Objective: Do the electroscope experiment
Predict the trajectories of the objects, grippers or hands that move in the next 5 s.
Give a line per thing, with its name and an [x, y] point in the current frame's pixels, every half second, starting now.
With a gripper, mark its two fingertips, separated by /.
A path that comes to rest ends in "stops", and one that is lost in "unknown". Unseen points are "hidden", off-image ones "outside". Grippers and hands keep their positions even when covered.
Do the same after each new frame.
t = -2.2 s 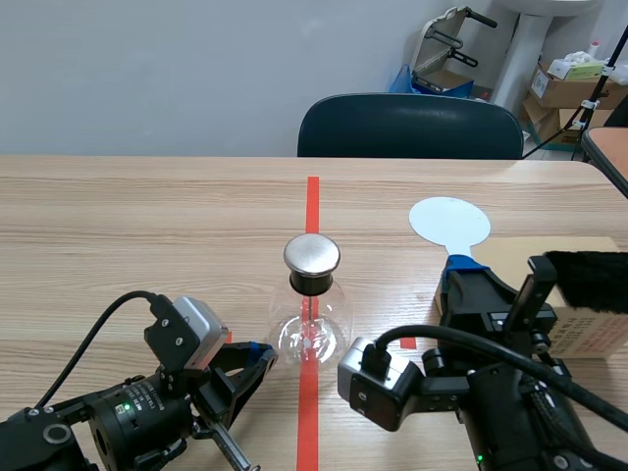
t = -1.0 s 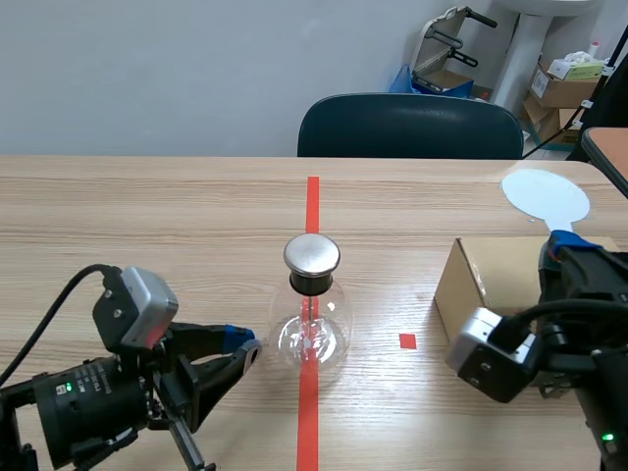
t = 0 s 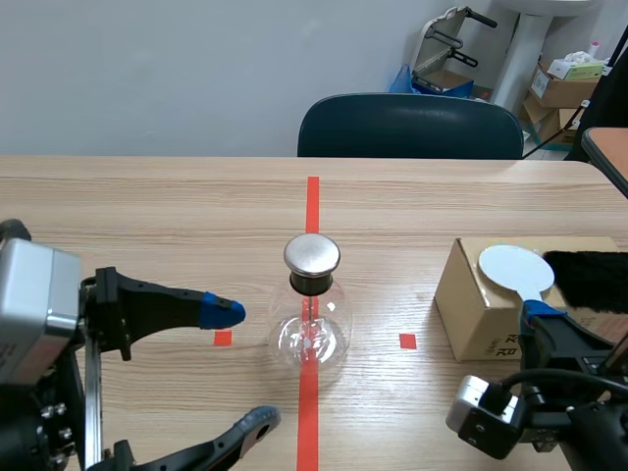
robot's left gripper: [243, 323]/[271, 402] [227, 322]/[249, 414] [228, 326]/[251, 417] [227, 331]/[249, 422] stops
robot's right gripper: [530, 313]/[531, 312] [524, 320]/[525, 319] [525, 331]/[525, 330] [510, 362]/[542, 294] stops

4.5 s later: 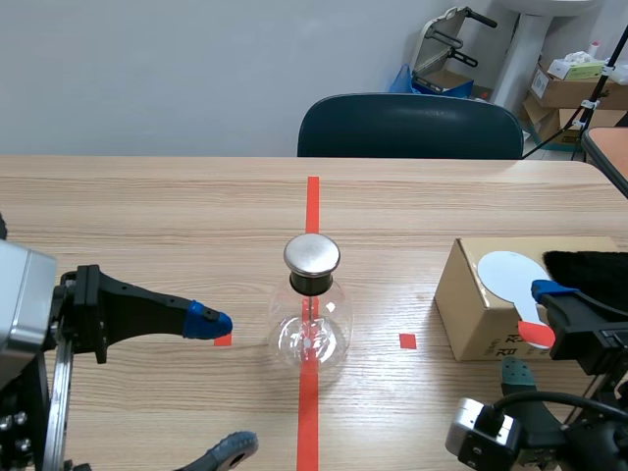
robot's left gripper: [227, 332]/[249, 423] [227, 333]/[249, 423] [227, 333]/[249, 423] [227, 334]/[249, 424] [227, 334]/[249, 425] [222, 326]/[246, 410] [182, 284]/[225, 339] [97, 223]/[151, 268] [35, 234]/[98, 270] [32, 268]/[95, 325] [18, 253]/[90, 318]
robot's right gripper: [510, 362]/[542, 294] [510, 362]/[542, 294] [510, 362]/[542, 294] [511, 362]/[543, 294] [511, 362]/[544, 294] [506, 404]/[562, 329] [513, 422]/[600, 327] [511, 404]/[596, 297] [501, 356]/[561, 248] [500, 334]/[558, 242] [514, 335]/[569, 242]

